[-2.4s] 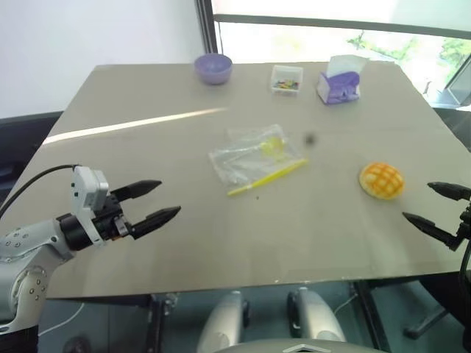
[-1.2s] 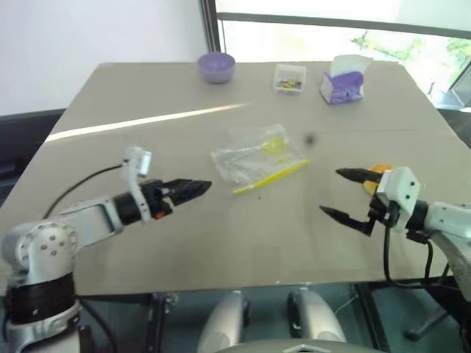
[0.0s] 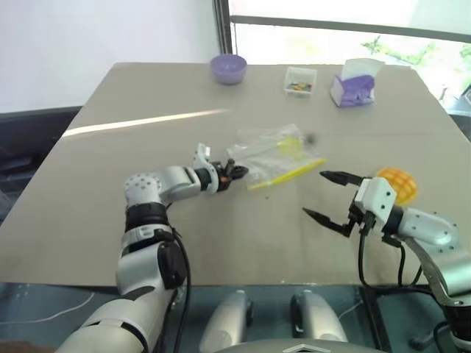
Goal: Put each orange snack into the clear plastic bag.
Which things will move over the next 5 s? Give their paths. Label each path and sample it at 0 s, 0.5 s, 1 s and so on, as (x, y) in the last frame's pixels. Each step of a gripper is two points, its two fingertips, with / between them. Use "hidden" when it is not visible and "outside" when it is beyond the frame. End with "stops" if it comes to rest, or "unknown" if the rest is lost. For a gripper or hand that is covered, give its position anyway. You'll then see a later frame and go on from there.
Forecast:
clear plastic bag with yellow zipper: (274, 157) (273, 146) (272, 140) (265, 142) (260, 139) (255, 139) (255, 140) (257, 144) (256, 148) (254, 149) (253, 149)
orange bun: (395, 186) (391, 184) (391, 184) (388, 182) (384, 180) (382, 178) (381, 177) stops
left gripper: (247, 169)/(249, 171) (247, 146)/(248, 148) (247, 134)/(247, 136) (236, 137)/(238, 139) (219, 139)/(230, 151) (229, 141)/(245, 169) (240, 156)/(245, 164) (238, 162)/(239, 165) stops
right gripper: (319, 173)/(302, 208) (310, 157)/(294, 188) (300, 148)/(294, 167) (296, 149)/(296, 155) (292, 137)/(293, 141) (283, 135)/(283, 139) (279, 136)/(280, 140) (281, 147)/(281, 151) (273, 157)/(273, 161) (259, 159)/(258, 163) (256, 161)/(255, 164)

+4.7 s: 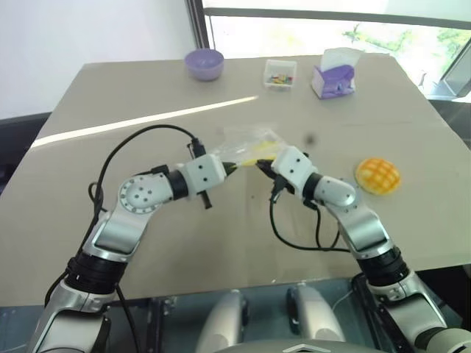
orange bun: (378, 176) (378, 176) (378, 176) (378, 176) (377, 176) (376, 176) (378, 176) (379, 178) (366, 169) (322, 158) (272, 157)
left gripper: (236, 164)/(238, 167) (238, 164)/(238, 168) (240, 170)/(241, 173) (242, 176)/(243, 180) (237, 175)/(238, 179) (234, 170)/(234, 174) (235, 163)/(236, 167) (235, 159)/(236, 162) (235, 158)/(237, 161) (237, 157)/(239, 160) (242, 160)/(244, 163)
right gripper: (257, 160)/(255, 164) (255, 161)/(254, 165) (256, 164)/(255, 168) (258, 166)/(257, 172) (261, 158)/(256, 174) (270, 147)/(258, 175) (310, 142)/(292, 168) (375, 169)/(359, 176) (365, 166)/(352, 171) (328, 157)/(316, 166) (281, 155)/(271, 166)

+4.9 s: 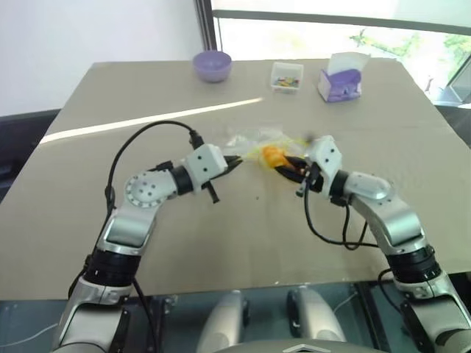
clear plastic bag with yellow zipper: (261, 149) (257, 153) (250, 163) (253, 157) (255, 157) (255, 157) (256, 155) (261, 151) (265, 147) (272, 149) (277, 161)
orange bun: (274, 157) (263, 154) (260, 170) (258, 163) (258, 160) (258, 160) (260, 158) (263, 152) (267, 147) (277, 150) (283, 161)
left gripper: (241, 157)/(243, 160) (247, 171)/(249, 175) (247, 178)/(247, 182) (236, 162)/(238, 165) (237, 157)/(239, 160) (236, 157)/(239, 160) (237, 155)/(239, 158) (238, 150)/(240, 153) (239, 144)/(240, 148) (245, 142)/(247, 145) (252, 158)/(254, 162)
right gripper: (283, 156)/(274, 168) (271, 151)/(262, 162) (273, 155)/(258, 179) (290, 130)/(272, 163) (306, 157)/(300, 170) (308, 149)/(294, 174) (307, 144)/(294, 169) (305, 140)/(298, 155) (304, 136)/(302, 142) (316, 132)/(314, 139) (324, 148)/(319, 160)

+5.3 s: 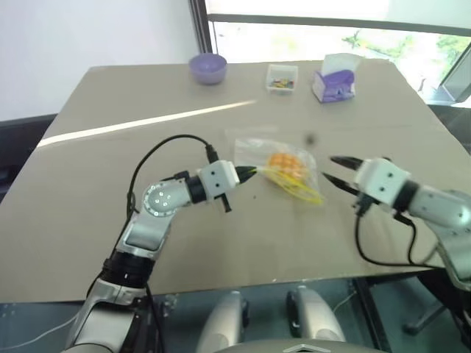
left gripper: (256, 168)/(258, 171) (257, 166)/(258, 170) (258, 165)/(258, 169) (257, 164)/(258, 168) (256, 163)/(256, 166) (255, 165)/(255, 168) (257, 169)/(258, 173) (253, 174)/(254, 177) stops
right gripper: (330, 158)/(322, 173) (275, 158)/(271, 173) (257, 159)/(255, 175) (256, 160)/(255, 173) (255, 163)/(254, 170) (254, 166)/(252, 171) (255, 170)/(254, 175) (265, 165)/(262, 177) (264, 163)/(262, 180) (254, 168)/(252, 184) (250, 172)/(249, 184)

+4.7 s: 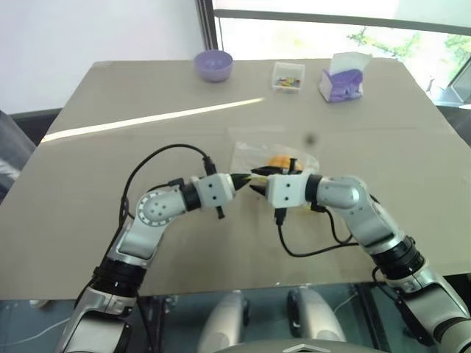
clear plastic bag with yellow zipper: (275, 173) (275, 173) (275, 173) (275, 173) (275, 172) (273, 170) (271, 167) (271, 166) (270, 166) (270, 161) (283, 116)
orange bun: (284, 171) (284, 171) (284, 171) (284, 171) (283, 171) (284, 172) (282, 170) (280, 170) (280, 170) (281, 165) (290, 124)
left gripper: (251, 175)/(251, 179) (251, 175)/(251, 179) (251, 175)/(251, 179) (251, 176)/(251, 180) (250, 178)/(250, 182) (249, 179)/(249, 183) (248, 177)/(248, 181) (244, 171)/(245, 176) (244, 170)/(245, 175) (245, 164)/(247, 168) (247, 85)/(249, 90)
right gripper: (250, 171)/(249, 185) (250, 173)/(249, 182) (250, 174)/(249, 182) (252, 176)/(252, 181) (264, 180)/(264, 184) (292, 183)/(292, 187) (311, 180)/(310, 187) (316, 173)/(311, 192) (309, 182)/(304, 197) (311, 177)/(311, 182) (331, 92)/(330, 98)

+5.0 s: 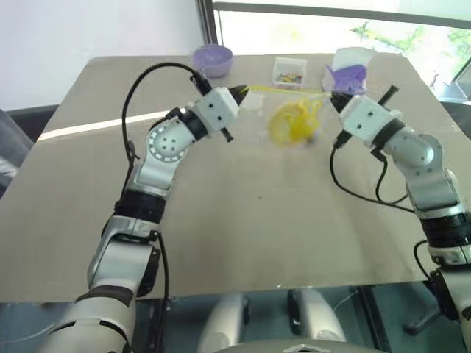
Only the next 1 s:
clear plastic bag with yellow zipper: (283, 116) (280, 169) (280, 178)
orange bun: (290, 124) (291, 171) (290, 175)
left gripper: (247, 85)/(249, 90) (249, 177)/(250, 182) (206, 179)/(219, 201)
right gripper: (331, 92)/(330, 98) (322, 185)/(321, 190) (361, 196)/(345, 219)

